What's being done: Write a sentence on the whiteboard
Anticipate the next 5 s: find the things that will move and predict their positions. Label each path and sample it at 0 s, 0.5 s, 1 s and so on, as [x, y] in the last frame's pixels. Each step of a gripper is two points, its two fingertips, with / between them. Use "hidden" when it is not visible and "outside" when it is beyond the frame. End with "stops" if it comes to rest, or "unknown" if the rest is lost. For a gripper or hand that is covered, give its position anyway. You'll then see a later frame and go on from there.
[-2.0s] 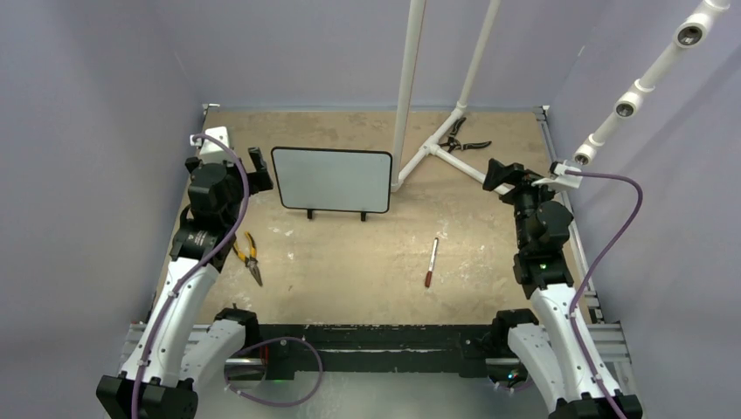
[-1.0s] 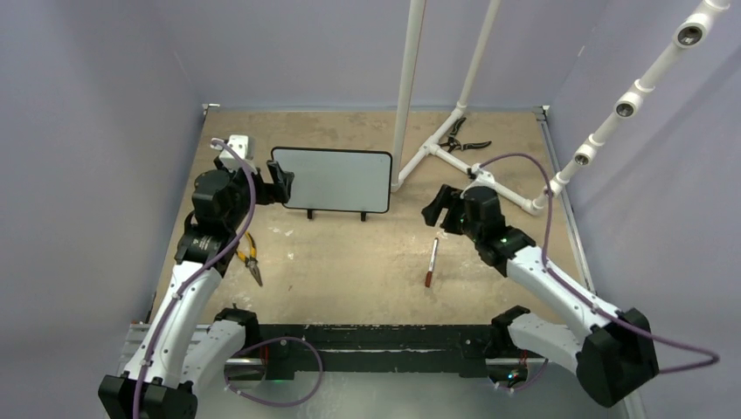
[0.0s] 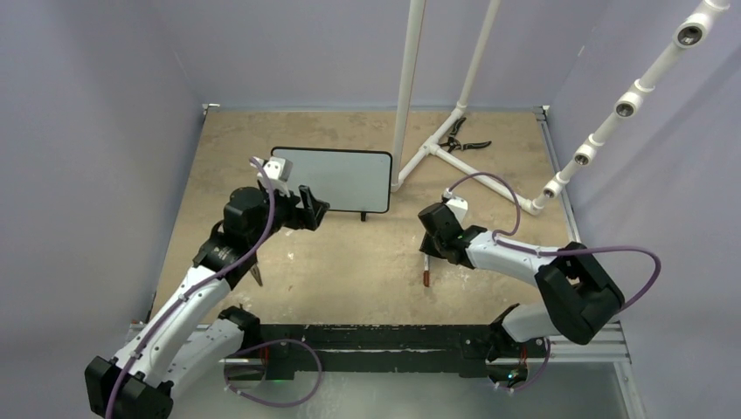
white marker: [427, 257] [421, 238] [414, 212] [412, 207] [410, 212] [401, 241] [400, 247] [399, 251] [403, 248] [415, 234] [433, 210]
red marker cap: [426, 279] [416, 261] [408, 236] [402, 233] [392, 235] [375, 254] [375, 260] [375, 263] [378, 260] [383, 254] [388, 250]
robot's left gripper: [301, 197]/[328, 204] [366, 219]/[388, 231] [396, 234]/[413, 243] [410, 241]/[412, 242] [390, 236]/[392, 238] [377, 262]/[377, 265] [377, 268]/[377, 271] [377, 269]/[377, 272] [380, 264]/[380, 267] [376, 267]/[376, 271] [370, 254]/[371, 257]
robot's right gripper: [424, 244]/[430, 246] [421, 230]/[421, 230] [419, 200]/[419, 200] [416, 196]/[416, 196] [402, 206]/[426, 206] [391, 241]/[402, 228] [391, 250]/[392, 246] [391, 252]/[392, 251] [396, 247]/[397, 245] [409, 243]/[409, 241] [413, 222]/[414, 220]

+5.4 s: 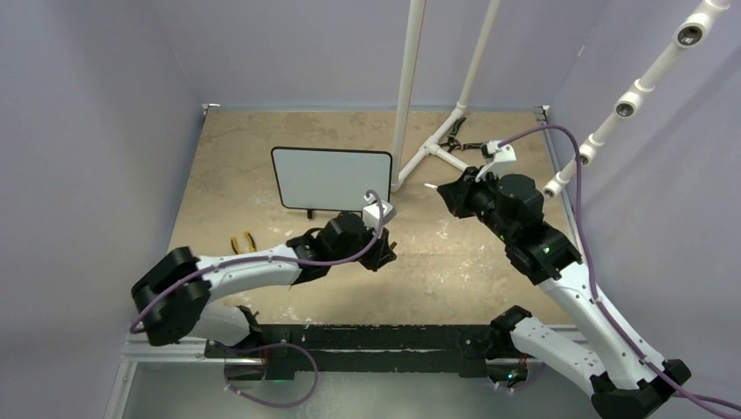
white marker: [448, 191] [471, 182] [477, 183] [474, 181] [470, 181] [467, 181] [463, 182] [467, 182] [470, 183] [465, 182] [451, 183]
red marker cap: [391, 247] hidden hidden [427, 243] stops
black-framed whiteboard: [332, 179] [332, 179] [332, 179] [332, 179] [329, 182] [326, 184] [323, 186] [335, 206] [348, 217] stops
robot's left gripper: [393, 253]/[395, 255] [418, 245]/[421, 247] [408, 236]/[426, 247] [319, 215]/[341, 217] [297, 221]/[317, 219] [305, 214]/[313, 212] [304, 221]/[307, 221] [315, 244]/[318, 243] [330, 259]/[334, 258] [337, 262]/[358, 261] [341, 191]/[366, 201]
robot's right gripper: [440, 186]/[443, 185] [467, 175]/[470, 175] [473, 177]/[475, 177] [469, 175]/[472, 176] [466, 173]/[468, 174] [462, 173]/[464, 173] [460, 175]/[463, 175] [463, 176]/[465, 177] [467, 176]/[469, 177] [466, 179]/[468, 179] [454, 181]/[456, 180]

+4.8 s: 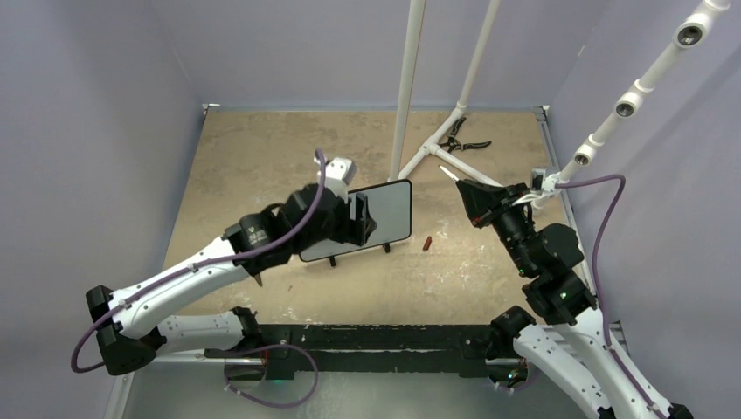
white marker: [459, 182] [437, 187] [415, 192] [390, 201] [354, 219] [329, 225] [320, 223] [321, 223] [322, 224] stops
robot's left gripper: [349, 215]/[374, 223] [294, 174]/[318, 178] [278, 196]/[301, 200] [281, 192]/[304, 198] [281, 198]/[301, 202] [287, 205]/[299, 208] stops
robot's right gripper: [459, 179]/[461, 179] [440, 182]/[442, 181] [414, 190]/[416, 189] [401, 193]/[403, 192] [360, 221]/[361, 220] [320, 223]/[322, 221] [313, 220]/[315, 218] [315, 219]/[317, 218] [314, 222]/[316, 221] [314, 220]/[317, 219] [321, 216]/[324, 215]

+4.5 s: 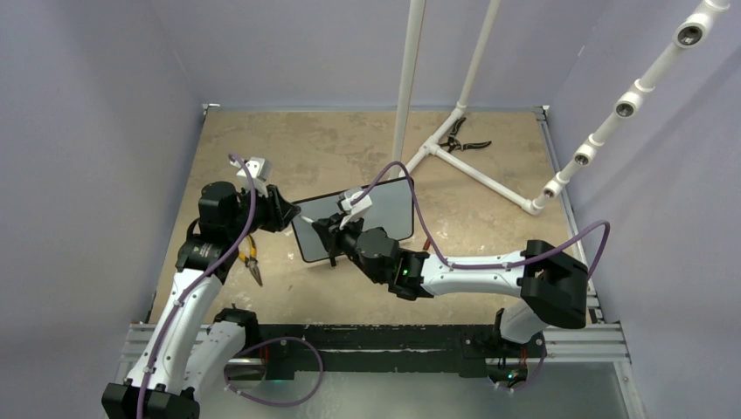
robot's right gripper: [315, 220]/[317, 219] [322, 215]/[325, 214] [322, 220]/[325, 219] [320, 220]/[323, 219] [321, 224]/[324, 223] [322, 231]/[324, 230] [328, 226]/[330, 225] stops

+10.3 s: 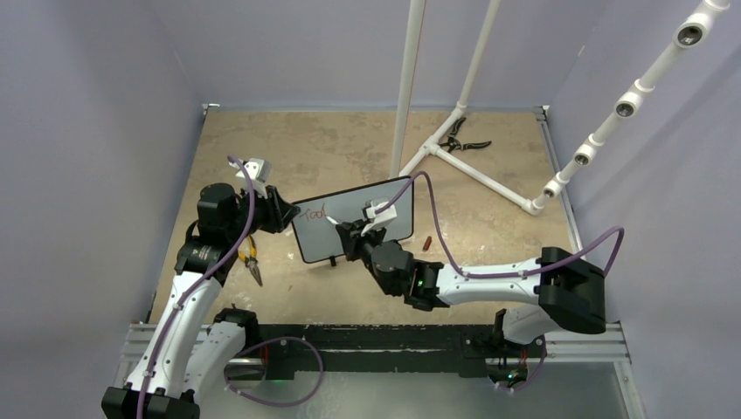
white marker: [345, 228] [352, 225] [352, 224] [349, 223] [348, 226] [350, 225] [352, 223] stops
robot's right gripper: [339, 222]/[342, 222] [347, 220]/[350, 219] [346, 221]/[349, 220] [345, 217]/[347, 216] [342, 220]/[344, 219] [345, 220]/[347, 220] [347, 217]/[350, 216] [347, 220]/[349, 219] [352, 223]/[354, 222] [354, 216]/[356, 215] [352, 216]/[355, 216]

